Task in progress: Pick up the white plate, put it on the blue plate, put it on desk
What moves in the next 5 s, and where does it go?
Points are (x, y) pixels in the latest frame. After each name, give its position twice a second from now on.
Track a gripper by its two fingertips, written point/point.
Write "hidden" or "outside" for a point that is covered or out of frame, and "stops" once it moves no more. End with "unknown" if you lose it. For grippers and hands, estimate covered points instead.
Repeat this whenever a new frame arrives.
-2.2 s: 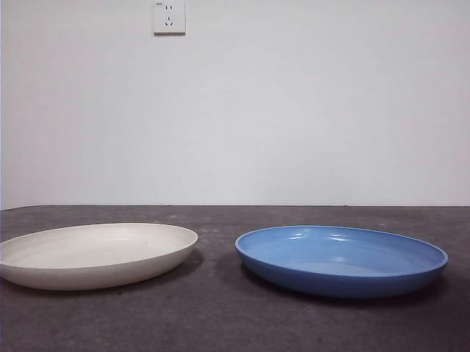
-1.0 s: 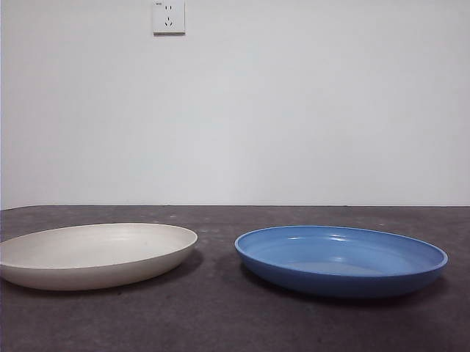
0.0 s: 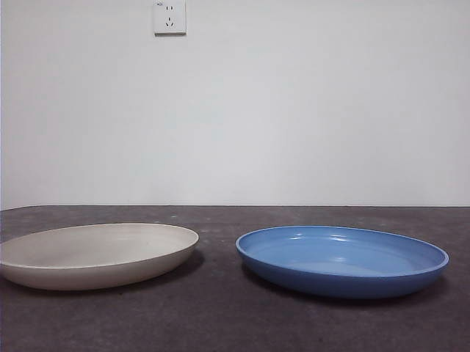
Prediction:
left gripper: outside outside outside (61, 7)/(0, 42) (59, 95)/(0, 129) (62, 163)/(0, 195) (67, 194)/(0, 226) (68, 206)/(0, 238) (67, 212)/(9, 242) (57, 227)/(17, 244) (43, 244)/(21, 247)

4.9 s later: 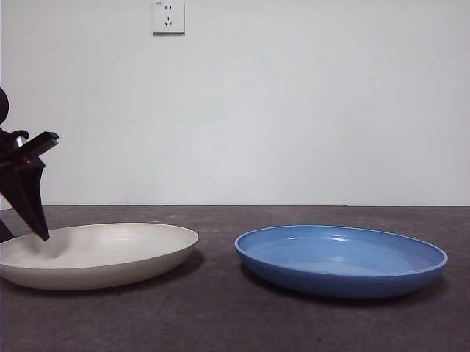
white plate: (95, 256) (102, 251) (123, 198) (225, 172) (308, 189) (338, 215) (342, 229) (343, 239) (339, 242) (331, 244) (327, 248)
blue plate: (341, 261) (341, 261) (341, 261) (341, 261) (341, 261) (341, 261) (341, 261) (341, 261) (338, 260) (333, 259) (330, 263)
left gripper: (47, 239)/(21, 245) (34, 254)/(24, 253) (48, 193)/(36, 194) (143, 167)/(132, 171) (220, 183)/(210, 188) (248, 208)/(238, 213) (253, 220)/(242, 223) (255, 228)/(243, 228) (262, 228)/(239, 231) (278, 200)/(231, 217) (288, 143)/(223, 180)

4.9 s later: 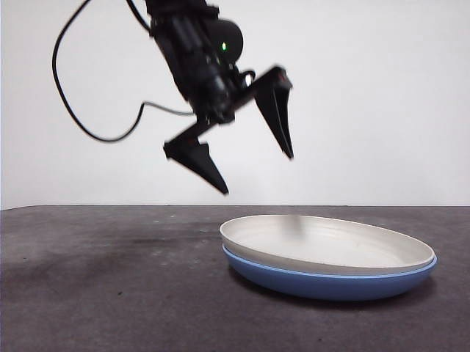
left gripper: (292, 158)/(226, 194) (275, 86)/(211, 131) outside outside outside outside outside outside outside outside outside
right gripper: outside outside outside outside outside (414, 48)/(469, 92) (391, 110)/(459, 153) (368, 185)/(443, 226) (354, 217)/(427, 253) (358, 230)/(416, 253) (382, 252)/(408, 253)

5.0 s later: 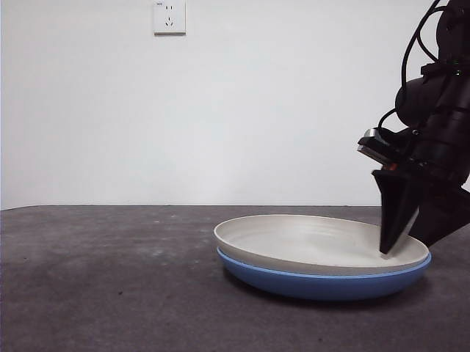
white plate: (321, 248) (307, 234) (263, 188) (216, 199) (214, 244) (215, 247) (225, 249) stops
blue plate: (324, 263) (311, 250) (266, 202) (220, 214) (217, 260) (219, 263) (228, 265) stops
right gripper: (383, 253)/(408, 253) (380, 236)/(397, 234) (338, 192)/(355, 188) (298, 205)/(314, 202) (297, 246)/(313, 243) (298, 252)/(315, 248) (300, 247)/(337, 262) (320, 130)/(388, 159) outside outside outside

